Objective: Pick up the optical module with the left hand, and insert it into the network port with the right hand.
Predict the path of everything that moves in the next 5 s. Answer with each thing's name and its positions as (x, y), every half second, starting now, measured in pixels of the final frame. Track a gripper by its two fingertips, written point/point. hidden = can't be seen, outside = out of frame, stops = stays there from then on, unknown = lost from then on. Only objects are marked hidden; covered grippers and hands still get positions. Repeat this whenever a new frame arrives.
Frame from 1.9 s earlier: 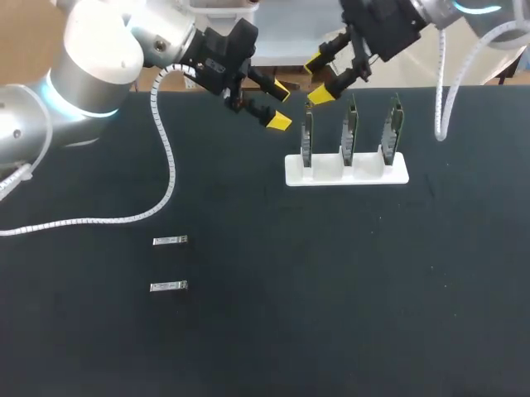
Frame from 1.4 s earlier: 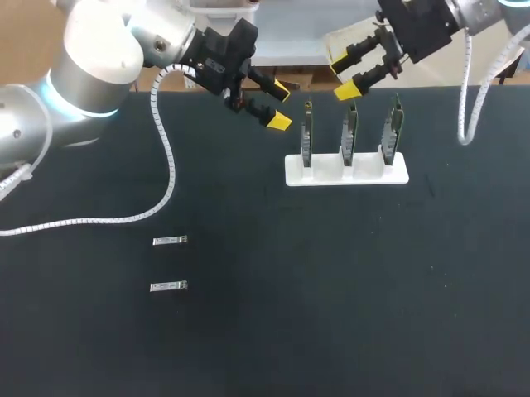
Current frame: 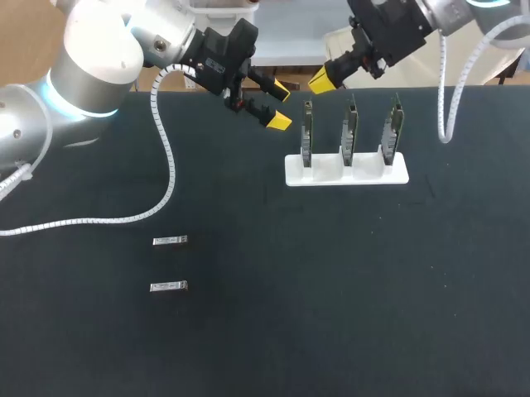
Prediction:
robot's right gripper: (312, 88)/(312, 87) (305, 92)/(305, 92) (306, 95)/(306, 95) (306, 100)/(306, 100) (304, 100)/(304, 100) (323, 74)/(323, 74) (359, 79)/(359, 79) (378, 86)/(378, 86) (377, 94)/(377, 93) (374, 95)/(374, 95) (378, 102)/(370, 88)

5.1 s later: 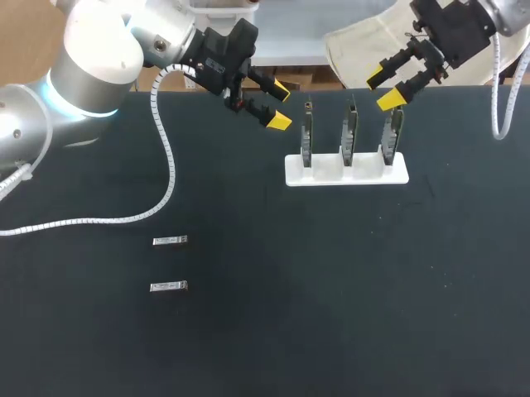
robot's left gripper: (286, 98)/(287, 123) (275, 93)/(275, 121) (202, 121)/(201, 147) (183, 137)/(185, 168) (201, 157)/(198, 197) (179, 187)/(178, 229) (157, 205)/(158, 246) (159, 213)/(159, 253) (159, 221)/(158, 260) (157, 229)/(157, 268) (156, 228)/(156, 266)

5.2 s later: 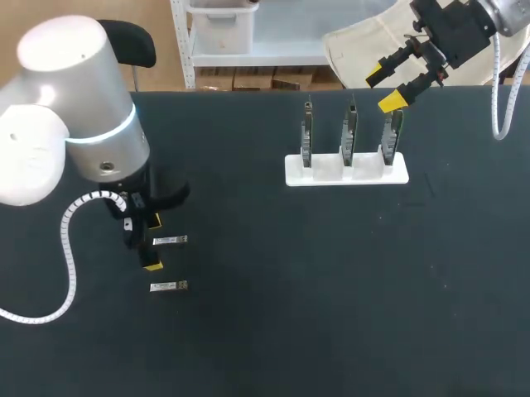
silver optical module: (170, 241) (170, 241) (170, 241) (170, 241) (175, 234) (185, 223) (189, 182) (188, 175) (224, 143) (264, 107) (273, 95)
robot's left gripper: (155, 228)/(156, 266) (156, 228)/(158, 266) (159, 230)/(161, 268) (159, 231)/(161, 268) (158, 243)/(159, 257) (169, 236)/(169, 241) (181, 180)/(182, 186) (175, 182)/(176, 187) (193, 166)/(193, 172) (257, 104)/(257, 111) (277, 90)/(278, 96)

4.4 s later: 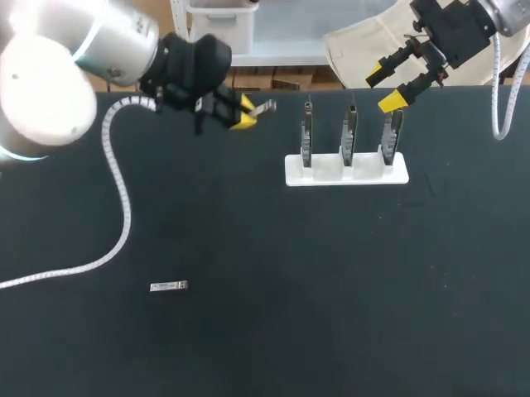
silver optical module: (262, 109) (271, 97) (280, 85) (298, 75) (329, 67) (341, 65) (351, 66) (355, 70) (357, 73) stops
robot's left gripper: (252, 114)/(252, 120) (274, 90)/(275, 97) (280, 88)/(280, 94) (295, 79)/(295, 86) (328, 73)/(329, 79) (336, 74)/(337, 80) (350, 76)/(350, 81) (353, 82)/(353, 86) (353, 85)/(353, 89) (357, 84)/(358, 88) (360, 85)/(360, 90)

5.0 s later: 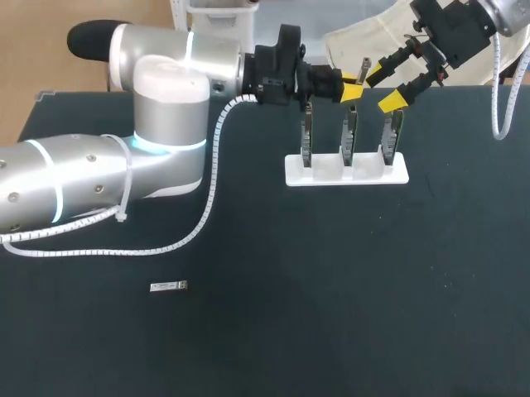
robot's right gripper: (381, 107)/(368, 84) (381, 107)/(368, 84) (381, 107)/(368, 84) (381, 107)/(368, 84) (381, 107)/(368, 84) (383, 92)/(373, 67) (378, 79)/(366, 52) (373, 82)/(360, 56) (367, 84)/(353, 57) (364, 79)/(355, 60) (360, 72)/(359, 68)

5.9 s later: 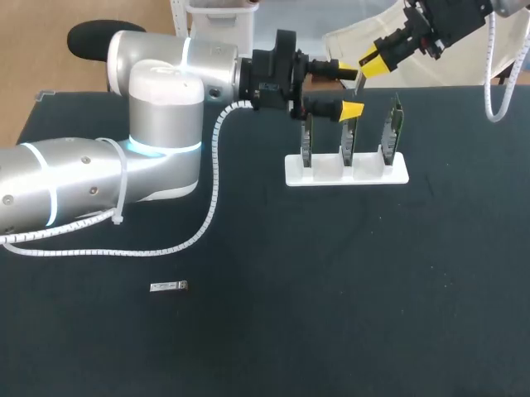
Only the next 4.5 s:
silver optical module: (361, 79) (362, 80) (363, 81) (363, 82) (364, 83) (364, 82) (364, 83) (364, 85) (359, 91) (357, 92)
robot's left gripper: (357, 75)/(361, 107) (347, 72)/(349, 106) (341, 78)/(342, 109) (343, 79)/(344, 110) (339, 83)/(340, 112) (336, 84)/(339, 112) stops

